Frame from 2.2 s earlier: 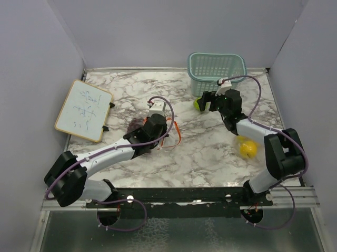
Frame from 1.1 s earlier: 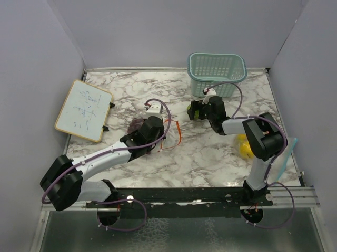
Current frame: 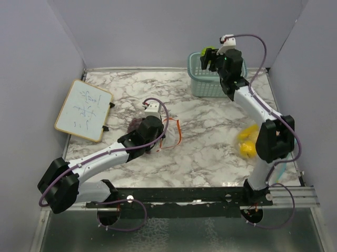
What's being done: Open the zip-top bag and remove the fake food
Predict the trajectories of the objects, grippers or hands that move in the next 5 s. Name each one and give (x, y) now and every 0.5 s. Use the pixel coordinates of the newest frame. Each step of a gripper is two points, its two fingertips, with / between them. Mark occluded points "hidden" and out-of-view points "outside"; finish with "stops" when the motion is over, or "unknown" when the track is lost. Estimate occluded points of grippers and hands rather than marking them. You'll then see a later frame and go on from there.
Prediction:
bumpy light green fruit: (209, 52) (207, 72) (215, 79) (208, 76) (202, 75) (202, 75) (202, 75) (202, 75) (202, 75) (202, 75) hidden
dark green avocado: hidden hidden hidden hidden hidden hidden hidden (168, 131) (189, 102) (209, 69) hidden
robot's left gripper: (162, 125)/(163, 125) (162, 126)/(162, 126) (163, 126)/(163, 126) (162, 127)/(162, 127) (161, 126)/(161, 127) (157, 126)/(157, 126) (153, 127)/(153, 127) (158, 128)/(159, 128) stops
robot's right gripper: (201, 58)/(215, 57) (202, 74)/(219, 73) (192, 105)/(202, 103) (168, 140)/(172, 139) (160, 139)/(162, 138) (151, 140)/(163, 136) (148, 139)/(158, 136) (159, 139)/(169, 134) (183, 110)/(196, 107) (206, 63)/(219, 64) (204, 61)/(221, 62)

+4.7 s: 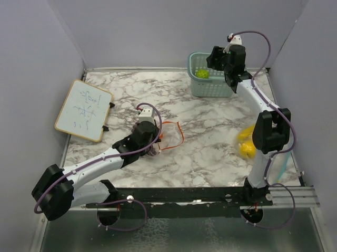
clear bag with orange zipper: (157, 137) (157, 137) (157, 137) (155, 138) (153, 138) (152, 137) (151, 137) (149, 137) stops
small orange pumpkin-like fruit: (156, 135) (156, 135) hidden hidden hidden (154, 129) (152, 128) (151, 127) stops
dark purple grape bunch: (140, 131) (140, 131) (141, 131) (141, 130) (139, 131) (139, 131) (138, 131) (136, 131) (136, 131) (135, 131) (133, 130)
robot's left gripper: (159, 130)/(159, 130) (159, 130)/(159, 130) (162, 131)/(163, 131) (164, 129)/(165, 129) (161, 128)/(161, 128) (158, 129)/(159, 129) (151, 131)/(151, 131) (149, 133)/(149, 133) (155, 132)/(155, 132) (147, 132)/(148, 132) (144, 133)/(144, 133)
robot's right gripper: (207, 59)/(220, 60) (203, 77)/(219, 76) (175, 133)/(183, 128) (162, 140)/(163, 140) (155, 136)/(158, 135) (155, 134)/(161, 130) (149, 134)/(163, 124) (147, 137)/(159, 125) (151, 138)/(156, 133) (144, 137)/(154, 126) (141, 135)/(152, 123)

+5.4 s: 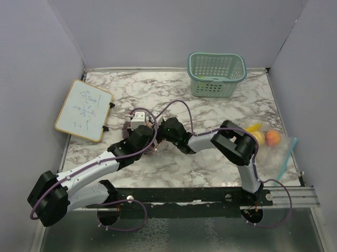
clear bag with orange zipper: (145, 137) (142, 137) (143, 137) (144, 137) (148, 139) (147, 139) (146, 139) (147, 139) (147, 140) (146, 141) (145, 143)
red grape bunch: (144, 147) (140, 147) (140, 147) (140, 147) hidden hidden (139, 149) (138, 149) (137, 148) (136, 149) (137, 152)
small orange pumpkin-like fruit: (148, 128) hidden hidden hidden (143, 128) (144, 128) (145, 129) (144, 129) (143, 129) (144, 131) (148, 134)
robot's left gripper: (145, 135)/(145, 135) (140, 135)/(140, 135) (150, 132)/(150, 132) (156, 128)/(156, 128) (165, 134)/(165, 134) (145, 129)/(159, 130) (130, 132)/(143, 129) (120, 143)/(131, 136) (125, 141)/(126, 140) (126, 130)/(126, 130) (128, 139)/(128, 139)
robot's right gripper: (141, 140)/(149, 128) (135, 138)/(143, 126) (145, 134)/(148, 130) (147, 135)/(149, 132) (157, 141)/(159, 139) (152, 141)/(155, 138) (153, 140)/(156, 137) (160, 141)/(163, 138) (161, 141)/(164, 139) (158, 143)/(161, 141) (156, 147)/(159, 144)

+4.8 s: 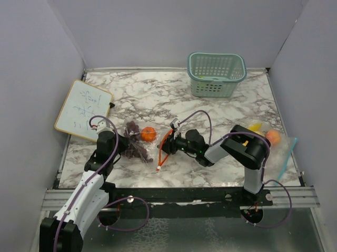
red grape bunch: (137, 152) (137, 152) (137, 151) (138, 151) (138, 151) (138, 151) (137, 151) (137, 152) (138, 151) (144, 153) (165, 148)
robot's right gripper: (157, 146)/(159, 143) (154, 146)/(157, 142) (153, 147)/(156, 142) (158, 152)/(162, 147) (160, 152)/(164, 148) (155, 148)/(157, 146) (152, 148)/(155, 144) (153, 158)/(157, 150) (148, 156)/(151, 151) (160, 154)/(162, 152) (179, 143)/(181, 142)

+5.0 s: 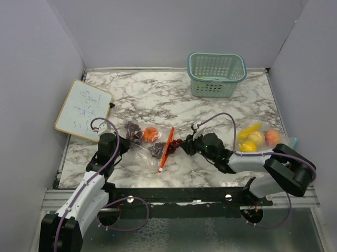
red grape bunch: (165, 148) (183, 125) (197, 90) (209, 70) (205, 69) (210, 74) (215, 77) stops
robot's left gripper: (129, 140)/(129, 140) (129, 141)/(129, 141) (129, 141)/(129, 141) (128, 141)/(128, 141) (128, 142)/(128, 141) (128, 142)/(128, 142) (128, 142)/(128, 142) (129, 142)/(129, 142) (131, 145)/(131, 145) stops
robot's right gripper: (179, 143)/(182, 141) (190, 120)/(192, 119) (198, 70)/(201, 69) (207, 54)/(210, 53) (205, 54)/(211, 53) (203, 84)/(212, 82) (183, 146)/(187, 144) (165, 149)/(166, 148) (156, 138)/(157, 137) (154, 138)/(157, 136) (148, 136)/(157, 131)

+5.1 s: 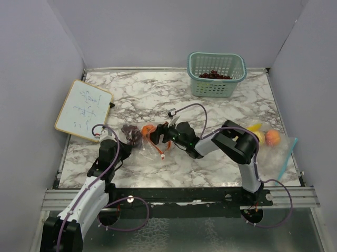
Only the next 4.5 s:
small orange pumpkin-like fruit: (149, 131) (148, 130) (161, 136) (188, 110) (218, 57) (222, 68) (226, 77) (228, 75) stops
robot's left gripper: (131, 146)/(131, 146) (131, 146)/(131, 146) (131, 146)/(131, 146) (132, 146)/(132, 146) (131, 146)/(132, 146) (131, 147)/(131, 147) (131, 147)/(131, 147) (128, 140)/(128, 140) (127, 138)/(127, 138) (137, 137)/(137, 137)
robot's right gripper: (146, 135)/(157, 130) (142, 132)/(153, 127) (152, 137)/(162, 132) (178, 129)/(189, 126) (211, 59)/(223, 59) (208, 59)/(222, 59) (208, 68)/(223, 66) (173, 126)/(185, 119) (164, 143)/(174, 136) (159, 143)/(163, 140)

